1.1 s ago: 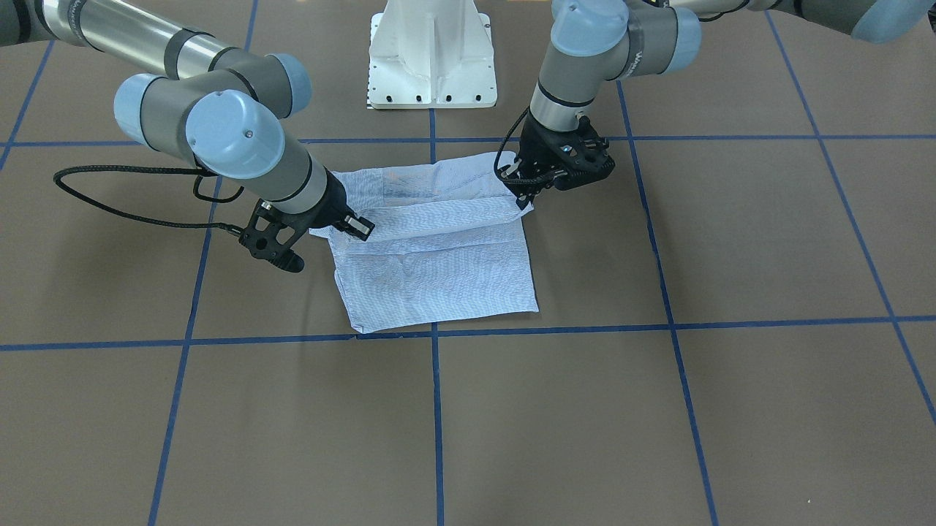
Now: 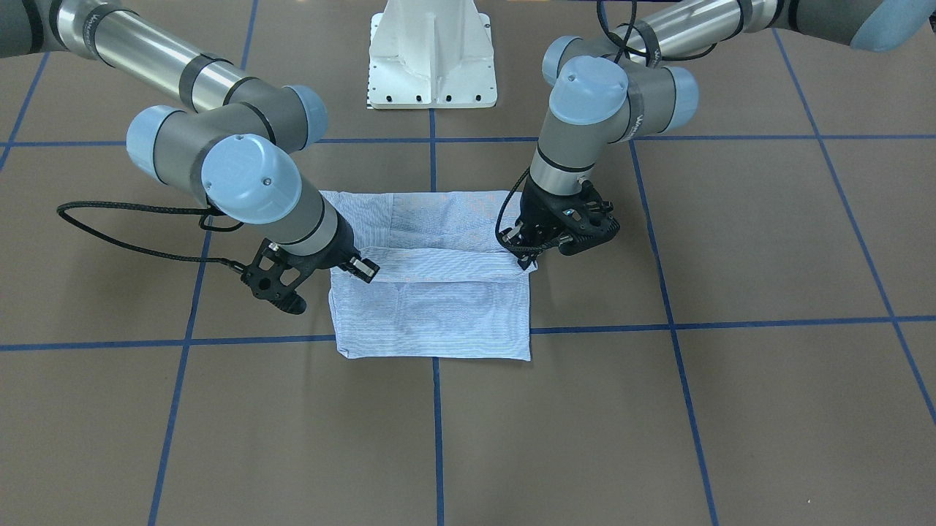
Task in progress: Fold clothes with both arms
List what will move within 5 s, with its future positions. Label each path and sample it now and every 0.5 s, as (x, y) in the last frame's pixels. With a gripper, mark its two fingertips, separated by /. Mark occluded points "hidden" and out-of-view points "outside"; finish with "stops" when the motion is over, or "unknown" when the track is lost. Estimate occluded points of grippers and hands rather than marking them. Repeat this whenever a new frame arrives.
light blue striped shirt: (429, 273) (429, 291) (429, 308) (429, 325) (427, 330) stops
robot's left gripper: (523, 268)/(523, 268) (518, 272)/(518, 273) (508, 297)/(507, 297) (520, 320)/(520, 320) (530, 326)/(520, 331) (567, 324)/(527, 346) (606, 299)/(564, 321) (647, 258)/(605, 273) (750, 227)/(699, 232) (915, 218)/(853, 218) outside
robot's right gripper: (360, 270)/(359, 269) (346, 283)/(345, 282) (345, 301)/(343, 300) (347, 332)/(346, 331) (356, 349)/(349, 344) (369, 369)/(333, 341) (360, 361)/(313, 333) (313, 357)/(263, 336) (164, 355)/(101, 352) outside outside

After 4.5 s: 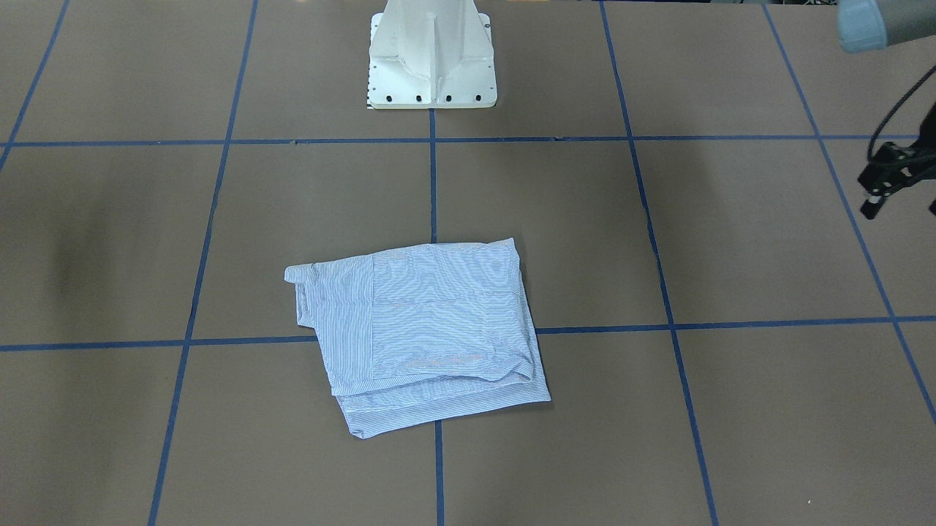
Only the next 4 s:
robot's left gripper: (926, 217)/(863, 218) outside outside outside outside outside outside stops

